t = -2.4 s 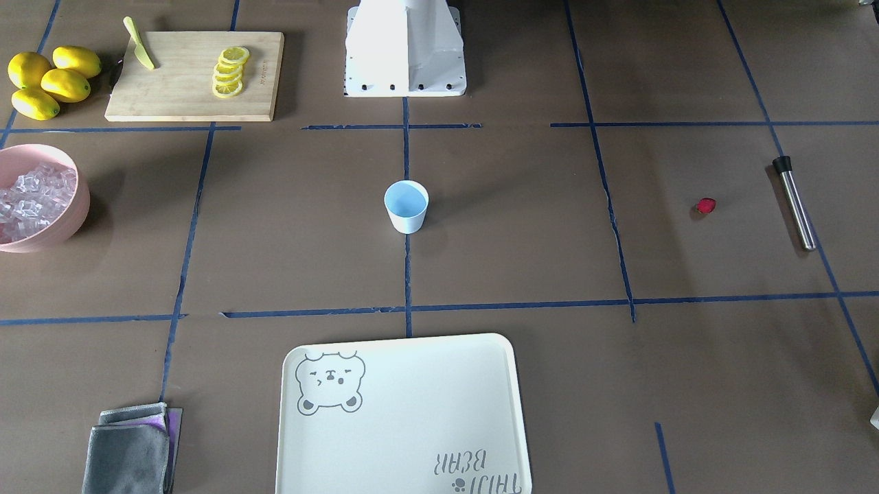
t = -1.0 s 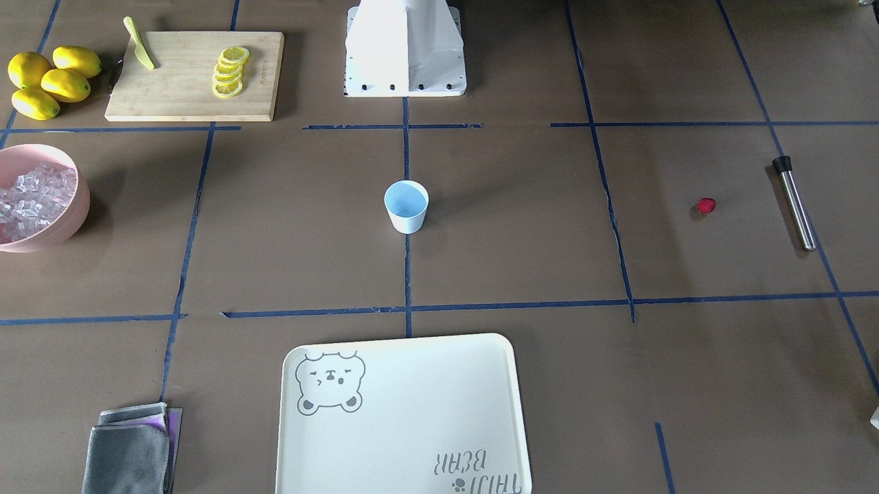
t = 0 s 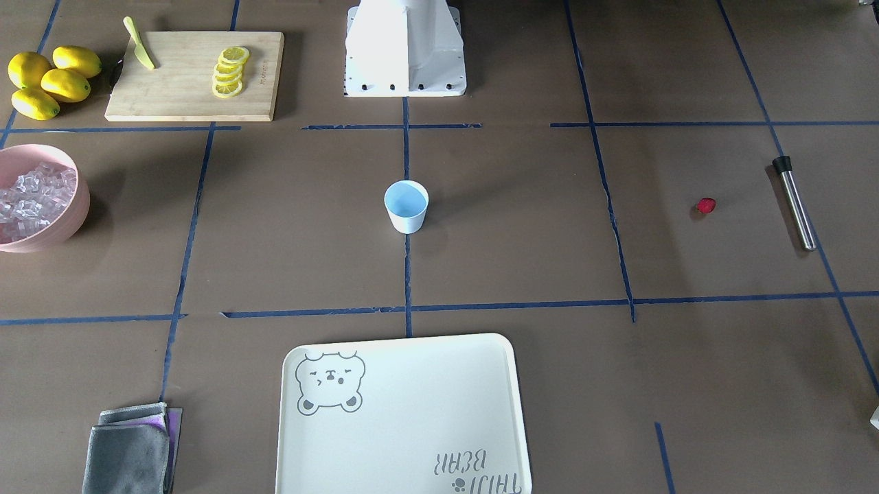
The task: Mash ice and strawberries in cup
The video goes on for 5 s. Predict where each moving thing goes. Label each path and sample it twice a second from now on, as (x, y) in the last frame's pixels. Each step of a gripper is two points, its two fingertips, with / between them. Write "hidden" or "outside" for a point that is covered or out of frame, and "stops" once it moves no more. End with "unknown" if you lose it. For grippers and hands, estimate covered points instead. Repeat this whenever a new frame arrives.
robot's right gripper: outside outside outside outside outside outside (2, 205)/outside (4, 206)/outside stops

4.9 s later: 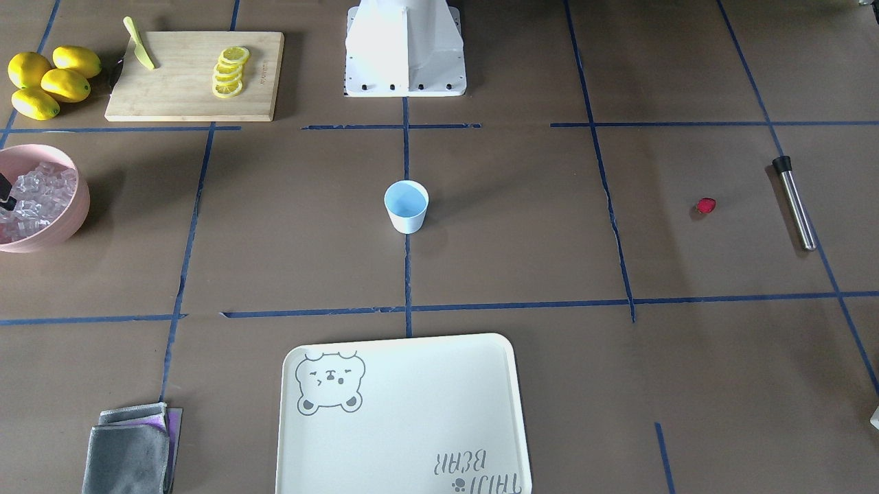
clear ice cube: (4, 211) hidden hidden hidden hidden hidden (188, 195) (277, 196) (366, 197) (399, 202) (402, 208)
robot's right gripper: (10, 205)/outside (10, 207)/outside (5, 208)/outside outside outside (53, 190)/(36, 191) (234, 193)/(217, 194) (357, 194)/(341, 194) (402, 193)/(387, 193) (406, 193)/(391, 193) (413, 190)/(398, 190)

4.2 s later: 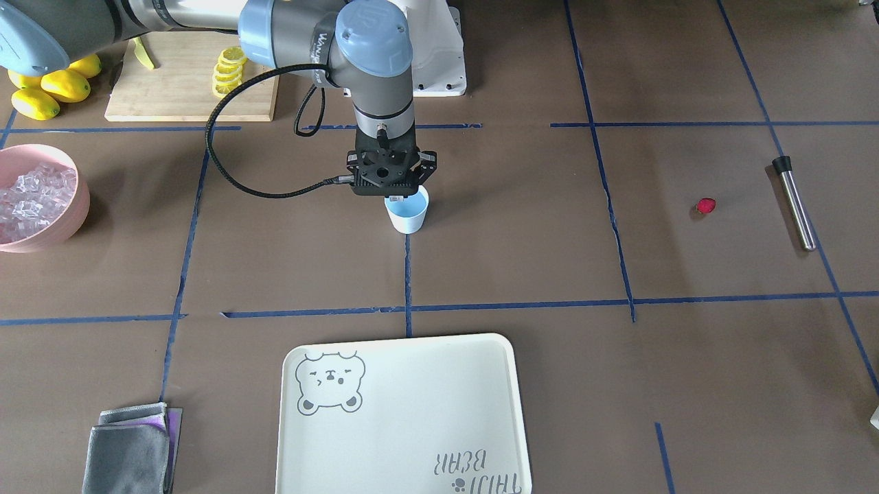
clear ice cube: (397, 198) (400, 204) (403, 211) stops
robot's right gripper: (404, 194)/(389, 194) (408, 191)/(393, 191) (418, 191)/(400, 192) (430, 193)/(383, 194) (375, 195)/(321, 196) (239, 183)/(180, 187) (116, 186)/(54, 193) (58, 193)/outside (56, 193)/outside (51, 197)/(4, 205) (47, 200)/(2, 207)

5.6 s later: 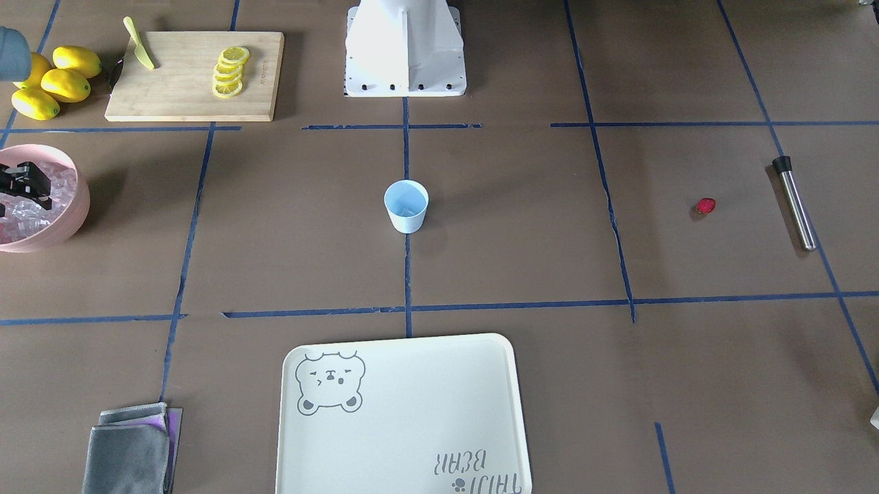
clear ice cube: (27, 209) (27, 209) (27, 209) (22, 205) (27, 201) (129, 196) (232, 191) (324, 187) (398, 186) (401, 195) (405, 205)
robot's right gripper: (46, 205)/(3, 212) (49, 206)/(7, 212) (49, 205)/(11, 211) (40, 207)/(24, 209) (26, 200)/(9, 203) (72, 204)/(54, 208) (233, 193)/(216, 197) (360, 185)/(345, 187) (409, 187)/(394, 188) (415, 188)/(399, 189) (425, 184)/(389, 188)

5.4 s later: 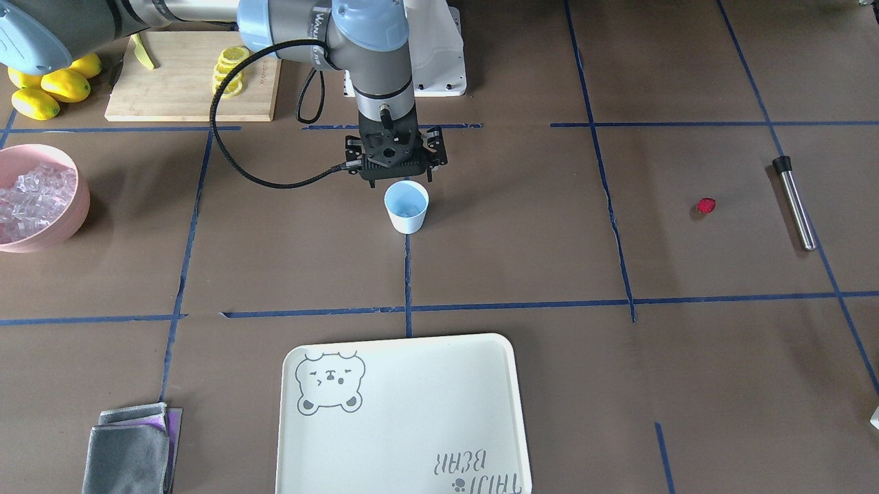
robot's right gripper: (427, 178)/(375, 184) (340, 164)/(283, 168) (212, 154)/(151, 159) (116, 158)/(57, 165) (56, 169)/outside (47, 178)/outside (45, 183)/outside (52, 182)/(3, 187) (52, 183)/(12, 187) (51, 184)/(12, 187) (43, 184)/(21, 186)

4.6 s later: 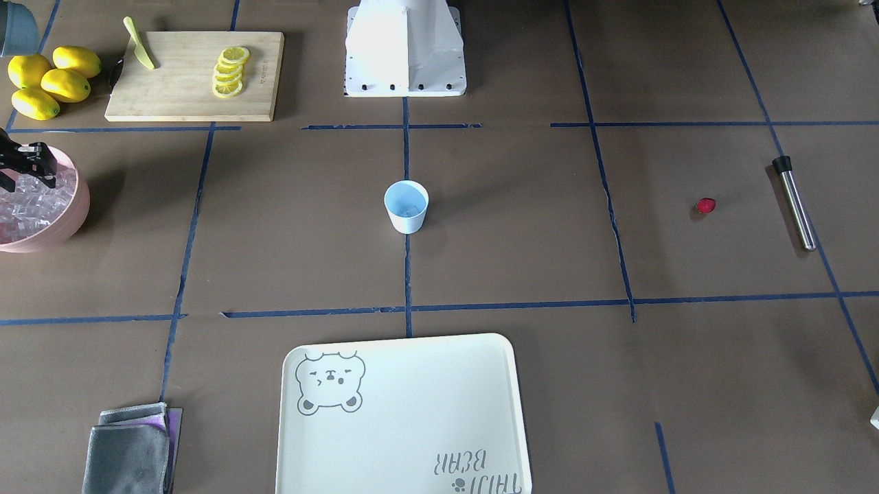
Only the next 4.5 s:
clear ice cube: (29, 184) (29, 180) (57, 176) (142, 174) (249, 173) (368, 173) (403, 175) (403, 179) (404, 185) (405, 203)
robot's right gripper: (51, 183)/(12, 187) (41, 184)/(24, 186) (37, 170)/(21, 172) (108, 169)/(91, 173) (299, 173)/(284, 175) (403, 176)/(389, 177) (414, 178)/(401, 179) (412, 185)/(398, 186) (413, 186)/(399, 187) (424, 186)/(401, 188)

